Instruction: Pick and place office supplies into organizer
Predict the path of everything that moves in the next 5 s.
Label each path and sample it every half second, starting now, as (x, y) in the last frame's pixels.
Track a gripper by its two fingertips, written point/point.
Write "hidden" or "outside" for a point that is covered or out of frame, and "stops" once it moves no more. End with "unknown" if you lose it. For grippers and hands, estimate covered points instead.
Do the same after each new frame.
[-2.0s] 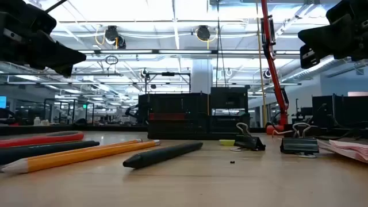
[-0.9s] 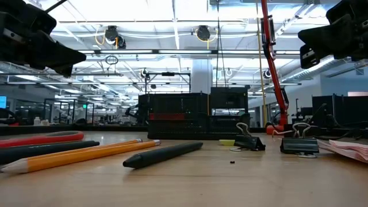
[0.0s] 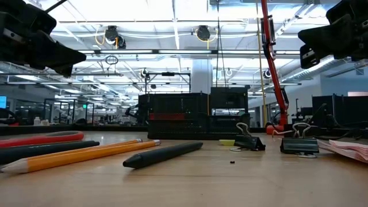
robot's left gripper: (84, 58)/(82, 57) (84, 58)/(82, 57) (84, 58)/(82, 57) (84, 58)/(82, 57) (84, 58)/(82, 57) (84, 58)/(82, 57) (85, 56)/(83, 55) (88, 46)/(86, 46) (89, 38)/(87, 38) (90, 40)/(89, 40) (91, 41)/(90, 41)
robot's right gripper: (300, 47)/(300, 47) (300, 47)/(299, 47) (300, 47)/(299, 47) (300, 47)/(299, 47) (300, 47)/(300, 47) (300, 47)/(300, 47) (300, 47)/(299, 47) (299, 48)/(299, 48) (290, 56)/(290, 56) (283, 56)/(282, 57) (268, 54)/(259, 58)

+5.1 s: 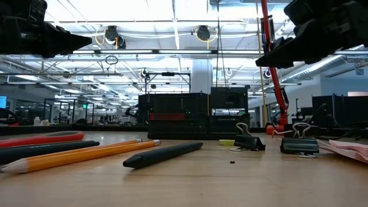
black binder clip: (292, 137) (292, 137) (292, 137) (292, 137) (292, 137) (291, 136) (270, 120) (236, 93) (202, 66) (183, 70) (174, 96)
robot's right gripper: (266, 58)/(256, 63) (287, 64)/(270, 71) (308, 118)/(287, 119) (303, 138)/(283, 136) (302, 146)/(282, 143) (296, 144)/(285, 142) (293, 142)/(293, 142) (278, 113)/(278, 113) (217, 60)/(217, 60) (177, 83)/(177, 83) (177, 106)/(177, 106)

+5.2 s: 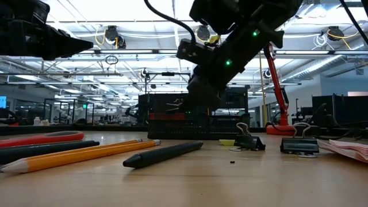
black binder clip: (170, 106) (174, 112) (177, 122) (182, 132) stops
black binder clip: (300, 143) (300, 143) (300, 143) (300, 143) (300, 143) (300, 143) (300, 143) (300, 143) (298, 143) (290, 141) (254, 98)
robot's right gripper: (181, 110)/(181, 110) (183, 113)/(183, 113) (185, 117)/(186, 117) (183, 109)/(184, 107) (190, 37)/(188, 41) (276, 61)/(264, 66) (299, 95)/(282, 97) (310, 126)/(293, 125) (307, 153)/(293, 147) (293, 144)/(290, 143) (267, 95)/(267, 95)

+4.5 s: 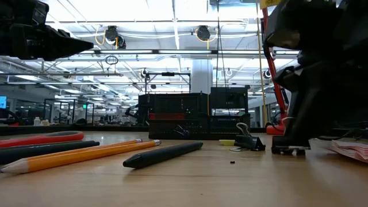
black binder clip: (290, 141) (254, 98) (219, 54) (183, 69) (172, 101) (174, 109) (176, 117) (177, 123) (177, 127) stops
robot's right gripper: (293, 144)/(290, 143) (267, 95)/(267, 95) (218, 47)/(218, 47) (184, 64)/(184, 65) (174, 95)/(174, 95) (177, 108)/(177, 108) (182, 113)/(182, 113) (180, 112)/(182, 110) (174, 77)/(176, 76) (186, 51)/(181, 54) (211, 111)/(210, 108)

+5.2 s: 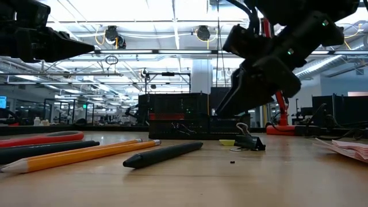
yellow eraser: (232, 143) (232, 143) (232, 143) (232, 143) (232, 143) (232, 143) (232, 143) (232, 143) (228, 143) (204, 113) (174, 78)
robot's right gripper: (218, 117)/(216, 114) (231, 128)/(226, 124) (239, 138)/(235, 134) (236, 135)/(231, 132) (243, 140)/(238, 138) (247, 145)/(242, 142) (245, 142)/(240, 140) (243, 146)/(240, 144) (235, 147)/(234, 146) (208, 112)/(207, 112) (178, 78)/(179, 78)

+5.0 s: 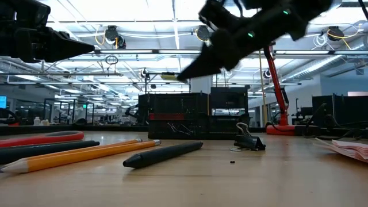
yellow eraser: (174, 78) (171, 111) (175, 119) (174, 123) (172, 128) stops
robot's right gripper: (178, 78)/(179, 78) (173, 110)/(174, 108) (180, 117)/(181, 115) (179, 118)/(182, 114) (173, 84)/(176, 83) (201, 58)/(201, 60) (223, 107)/(224, 105) (239, 120)/(240, 118) (244, 133)/(244, 131) (239, 134)/(239, 132) (233, 128)/(233, 128)

